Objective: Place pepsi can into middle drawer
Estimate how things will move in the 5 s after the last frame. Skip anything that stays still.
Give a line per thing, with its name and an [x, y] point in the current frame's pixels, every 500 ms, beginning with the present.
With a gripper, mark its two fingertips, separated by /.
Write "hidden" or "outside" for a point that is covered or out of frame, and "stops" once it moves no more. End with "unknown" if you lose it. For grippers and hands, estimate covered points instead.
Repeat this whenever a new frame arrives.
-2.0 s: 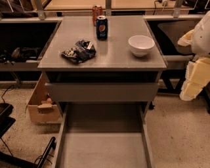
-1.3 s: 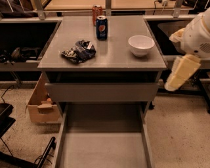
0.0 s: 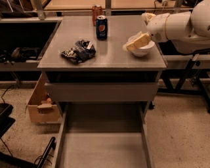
blue pepsi can: [102, 28] [102, 28] [102, 28] [102, 28] [102, 28] [102, 28] [102, 28] [102, 27] [102, 26] [101, 15] [109, 4]
robot gripper: [124, 48]/[143, 15] [121, 44]/[140, 13] [113, 32]/[136, 7] [104, 23]/[130, 2] [95, 22]/[122, 5] [92, 23]/[114, 10] [93, 23]/[106, 15] [94, 21]/[104, 15] [93, 21]/[104, 14] [93, 10]/[105, 5] [99, 0]/[112, 0]

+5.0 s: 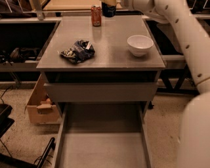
blue pepsi can: [109, 4] [133, 5] [145, 32] [149, 58] [144, 71] [136, 84] [125, 98] [114, 119] [105, 131] [98, 140] [95, 144]
robot gripper: [99, 0]/[112, 0] [122, 2]/[136, 0] [135, 27]/[148, 19] [140, 55]/[152, 42] [134, 67]/[146, 56] [127, 81]/[138, 70] [117, 96]/[126, 85] [106, 118]/[114, 106] [98, 131]/[105, 119] [92, 141]/[98, 128] [89, 146]/[95, 132]

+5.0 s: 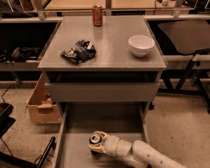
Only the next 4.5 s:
blue pepsi can: [95, 144] [95, 144] [96, 144] [96, 146] [97, 151] stops
robot gripper: [89, 146]/[95, 132] [89, 146]/[95, 132] [89, 146]/[95, 132] [88, 148]/[97, 129] [87, 155]/[103, 123] [91, 154]/[105, 119] [103, 146]/[113, 109] [116, 132]/[122, 89] [122, 125]/[126, 74] [127, 121]/[129, 64]

